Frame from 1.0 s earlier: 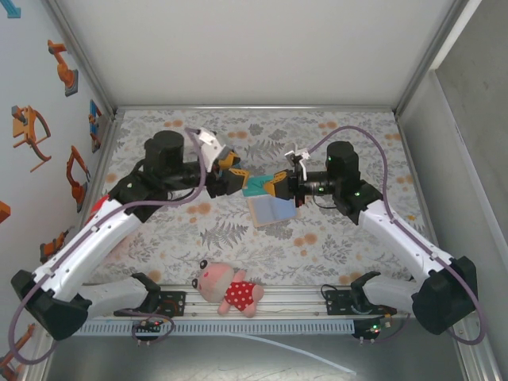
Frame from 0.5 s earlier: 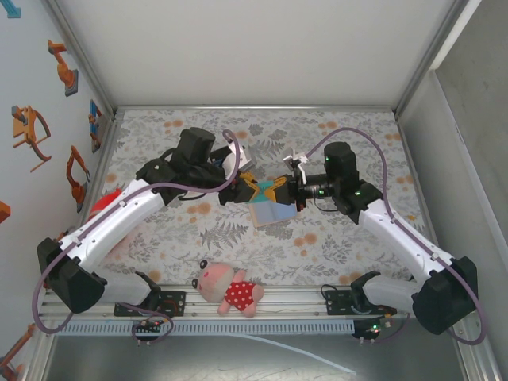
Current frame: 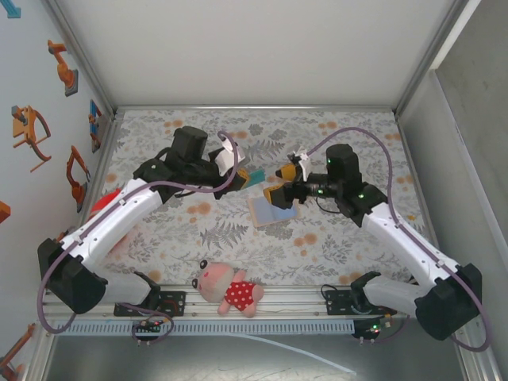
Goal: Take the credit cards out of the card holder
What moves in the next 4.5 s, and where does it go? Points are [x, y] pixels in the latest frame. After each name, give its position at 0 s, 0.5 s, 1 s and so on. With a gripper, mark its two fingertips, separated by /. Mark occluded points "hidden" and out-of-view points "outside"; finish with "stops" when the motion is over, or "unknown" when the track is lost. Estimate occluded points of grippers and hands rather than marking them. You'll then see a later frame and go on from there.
teal credit card: [250, 179] [243, 178] [236, 177] [231, 175] stops
robot's left gripper: [248, 179]/[248, 179] [232, 166]/[232, 166] [233, 164]/[233, 164] [232, 167]/[232, 167] [232, 169]/[232, 170] [228, 162]/[232, 169] [194, 150]/[215, 170] [149, 176]/[178, 182] [144, 181]/[171, 181] [142, 178]/[168, 177]
robot's right gripper: [264, 191]/[275, 175] [283, 172]/[307, 164] [287, 170]/[313, 165] [288, 169]/[313, 165] [287, 169]/[313, 165] [291, 167]/[319, 164] [318, 175]/[349, 175] [346, 181]/[377, 187] [356, 174]/[385, 182] [350, 181]/[377, 187]

